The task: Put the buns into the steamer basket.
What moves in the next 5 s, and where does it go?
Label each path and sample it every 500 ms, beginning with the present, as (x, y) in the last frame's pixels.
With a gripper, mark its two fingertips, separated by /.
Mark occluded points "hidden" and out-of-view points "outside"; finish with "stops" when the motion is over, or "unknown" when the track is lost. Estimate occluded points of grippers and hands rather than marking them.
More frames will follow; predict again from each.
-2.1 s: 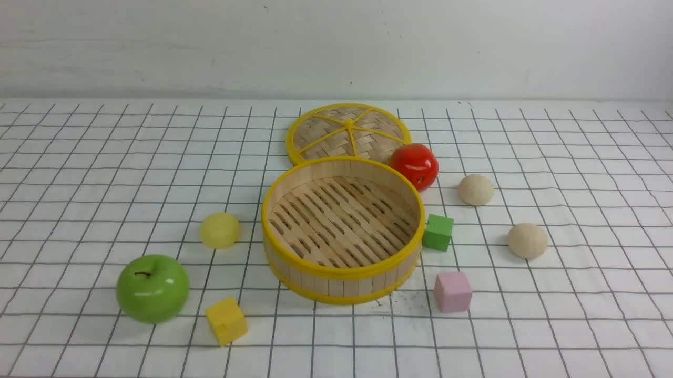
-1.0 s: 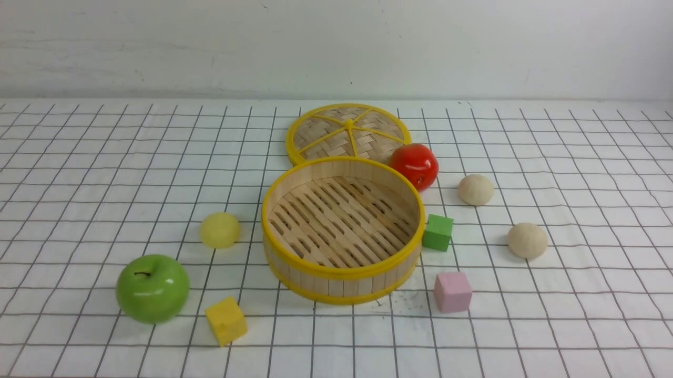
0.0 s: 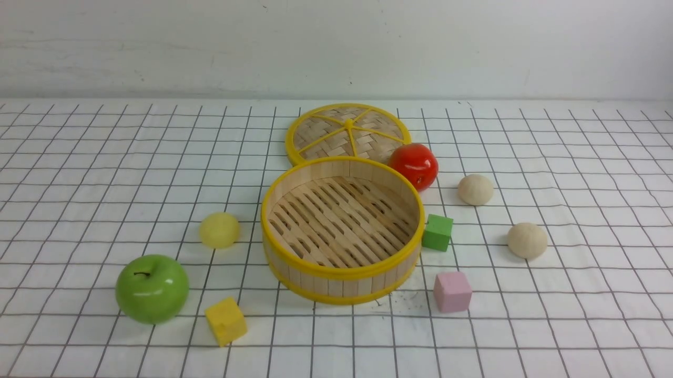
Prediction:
robot's left gripper: outside outside outside outside (38, 362)/(60, 340) (159, 325)/(179, 312) (179, 296)/(198, 286) (181, 295)/(200, 284) (185, 289)/(204, 277) (167, 256)/(190, 251) (183, 226)/(204, 222)

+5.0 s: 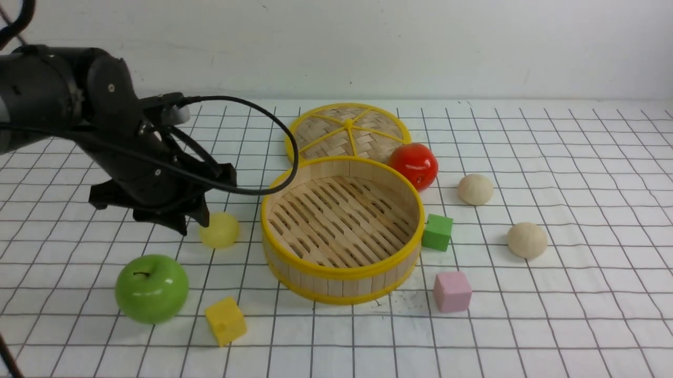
yellow bun: (220, 230) (220, 231) (220, 232) (219, 232) (241, 228) (315, 230) (332, 250) stops
robot's left gripper: (184, 223)/(205, 219) (196, 218)/(215, 216) (209, 217)/(227, 216) (215, 227)/(218, 227) (217, 206)/(217, 206) (329, 217)/(329, 217) (332, 240)/(337, 240) (291, 219)/(327, 220) (175, 198)/(225, 201) outside outside

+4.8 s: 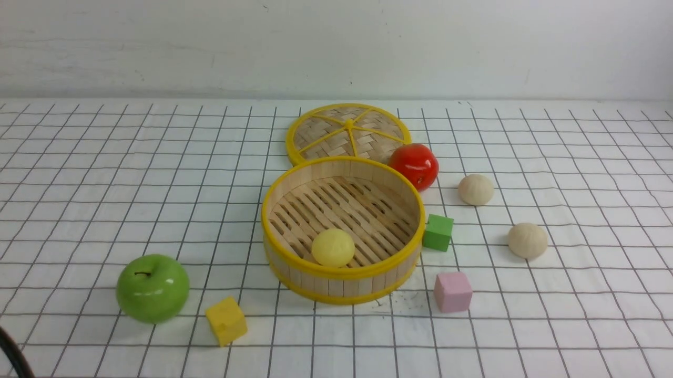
robot's left gripper: outside outside outside outside (30, 353)/(30, 353) outside outside stops

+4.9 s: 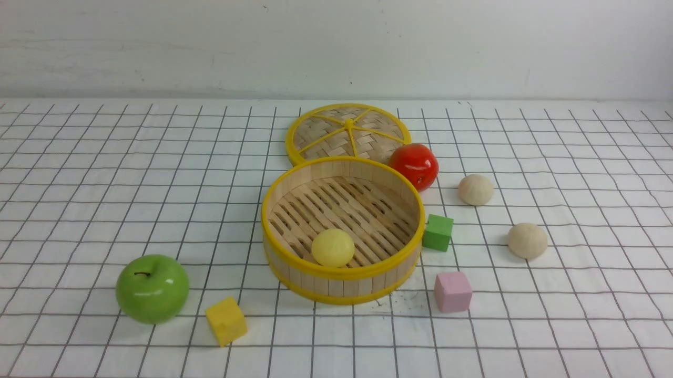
white bun: (527, 240) (527, 240) (527, 240) (527, 240) (527, 240) (527, 240) (526, 240) (523, 238) (507, 225) (419, 205) (373, 213)
robot's right gripper: outside outside outside (639, 228)/(666, 229) (567, 205)/(590, 205) (517, 228)/(536, 226) (522, 232)/(541, 233) (522, 234)/(528, 234) (526, 213)/(528, 213) (412, 184)/(413, 184) (376, 205)/(379, 205)

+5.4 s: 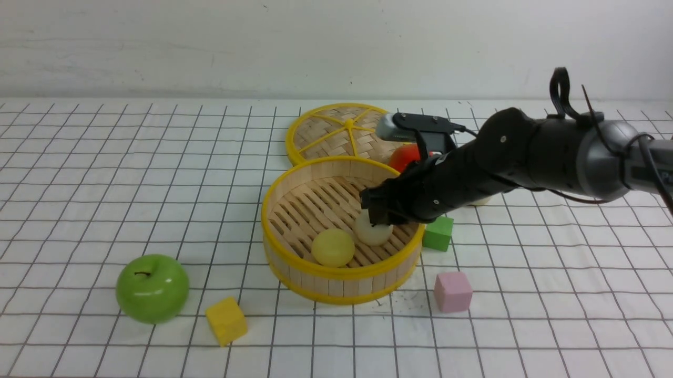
white bun: (475, 190) (475, 190) (475, 190) (475, 190) (474, 190) (477, 183) (420, 160) (341, 178) (293, 195) stops
robot's right gripper: (371, 216)/(385, 215) (369, 197)/(400, 196) (462, 148)/(493, 152) (459, 154)/(488, 154) (468, 176)/(488, 176) (479, 174)/(480, 174) (442, 131)/(442, 131) (329, 186)/(330, 185) (377, 151)/(389, 147) (554, 107)/(576, 103) outside

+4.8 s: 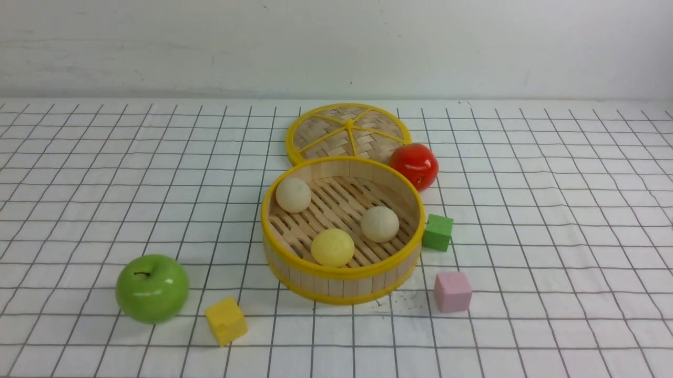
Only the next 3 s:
robot's right gripper: (670, 226)/outside outside outside outside outside outside outside

